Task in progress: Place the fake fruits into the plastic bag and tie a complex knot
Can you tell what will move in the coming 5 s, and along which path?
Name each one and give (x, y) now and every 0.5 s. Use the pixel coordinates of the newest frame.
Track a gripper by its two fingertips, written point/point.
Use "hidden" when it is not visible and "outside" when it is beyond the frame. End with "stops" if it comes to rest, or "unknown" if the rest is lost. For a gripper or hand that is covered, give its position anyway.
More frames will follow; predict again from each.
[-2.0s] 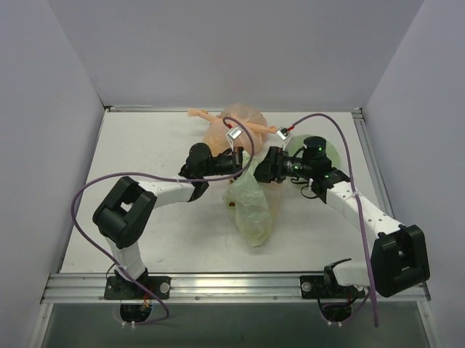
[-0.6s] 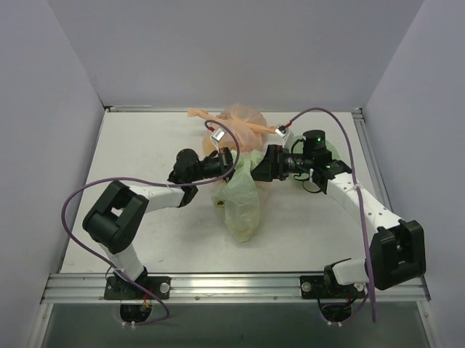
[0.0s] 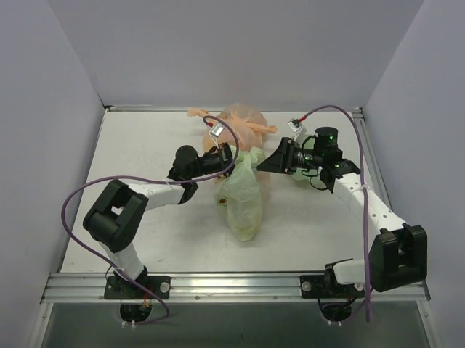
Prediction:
light green plastic bag with fake fruits: (243, 195) (244, 196) (245, 198) (246, 202) (246, 202) (246, 202) (247, 203) (249, 203) stops
robot's left gripper: (258, 168)/(258, 168) (264, 166)/(264, 166) (263, 177)/(263, 177) (265, 180)/(265, 180) (266, 181)/(266, 181) (266, 181)/(266, 181) (266, 181)/(266, 181) (258, 176)/(258, 177) (226, 160)/(228, 164) (244, 164)/(248, 172) (250, 169)/(251, 170)
robot's right gripper: (257, 169)/(260, 169) (242, 181)/(245, 181) (247, 183)/(254, 182) (270, 183)/(273, 182) (268, 181)/(271, 181) (266, 180)/(268, 179) (265, 180)/(265, 180) (266, 179)/(266, 179) (269, 179)/(269, 179) stops

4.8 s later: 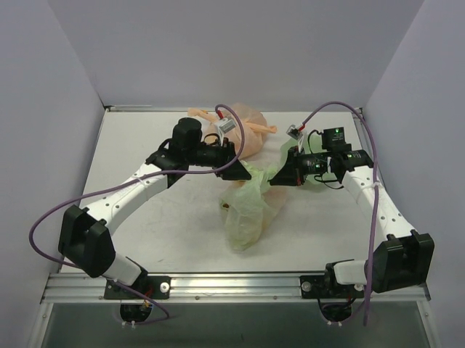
robot's left gripper: (247, 172)/(252, 176) (243, 173)/(243, 173) (224, 177)/(224, 177) (231, 177)/(231, 177) (232, 177)/(232, 177) (232, 177)/(232, 177) (225, 175)/(225, 175) (225, 173)/(225, 173) (222, 166)/(222, 166) (224, 167)/(224, 167) (225, 169)/(225, 169)
robot's right gripper: (270, 183)/(270, 183) (271, 180)/(271, 180) (281, 177)/(281, 177) (256, 188)/(264, 187) (247, 186)/(257, 186) (250, 185)/(250, 185) (259, 187)/(259, 187) (261, 187)/(261, 186) (262, 183)/(266, 182) (253, 188)/(263, 190) (247, 185)/(255, 188)

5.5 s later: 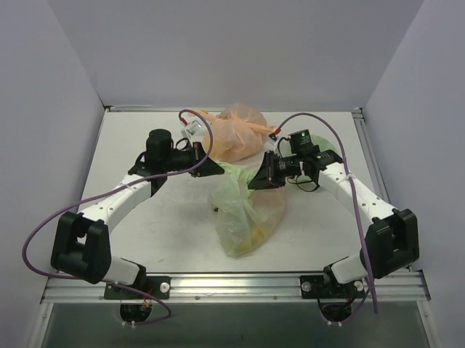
light green plastic bag with fake fruits: (246, 207) (243, 201) (238, 200) stops
robot's left gripper: (224, 170)/(224, 170) (221, 172)/(221, 172) (212, 173)/(212, 173) (203, 169)/(207, 171) (188, 133)/(198, 144) (235, 159)/(238, 176) (242, 163)/(243, 174) (244, 166)/(244, 166) (243, 170)/(243, 170) (243, 166)/(243, 166) (243, 161)/(243, 161)
robot's right gripper: (249, 188)/(249, 188) (249, 174)/(249, 174) (242, 171)/(242, 171) (241, 167)/(241, 167) (243, 167)/(243, 167) (243, 166)/(243, 166) (243, 166)/(243, 166) (244, 163)/(243, 167) (269, 126)/(265, 134) (270, 122)/(268, 141) (276, 170)/(285, 152)

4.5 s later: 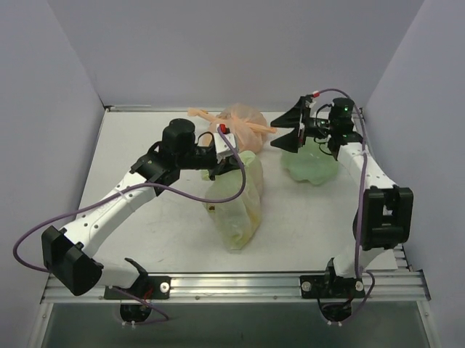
robot's left gripper: (243, 165)/(243, 165) (243, 161)/(243, 161) (247, 161)/(247, 161) (246, 161)/(246, 161) (248, 160)/(248, 160) (249, 157)/(249, 157) (206, 135)/(212, 142) (201, 178)/(208, 197) (213, 169)/(220, 191) (221, 177)/(226, 200) (223, 181)/(223, 181)
robot's right gripper: (271, 124)/(270, 143) (274, 171)/(282, 154) (248, 177)/(253, 161) (248, 171)/(252, 158) (243, 169)/(247, 158) (240, 164)/(240, 163) (242, 164)/(242, 164) (243, 162)/(243, 162) (242, 164)/(242, 164) (242, 163)/(242, 163) (241, 168)/(241, 167)

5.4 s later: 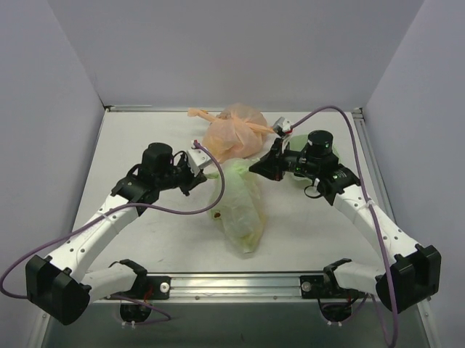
light green plastic bag with fake fruits: (238, 204) (227, 199) (217, 201) (216, 202) (218, 201) (219, 195) (221, 204) (225, 188) (225, 198) (222, 201) (221, 201)
robot's left gripper: (205, 178)/(205, 178) (188, 181)/(188, 181) (175, 189)/(175, 189) (168, 196)/(168, 196) (176, 190)/(176, 190) (176, 188)/(176, 188) (181, 198)/(181, 198) (183, 172)/(183, 172) (185, 188)/(185, 188) (160, 171)/(176, 184) (151, 143)/(172, 151)
robot's right gripper: (250, 168)/(250, 167) (263, 168)/(263, 168) (284, 177)/(284, 177) (273, 185)/(288, 172) (245, 182)/(246, 155) (241, 166)/(241, 166) (256, 191)/(256, 191) (263, 171)/(263, 171) (261, 188)/(261, 188) (276, 195)/(285, 172) (293, 167)/(314, 158)

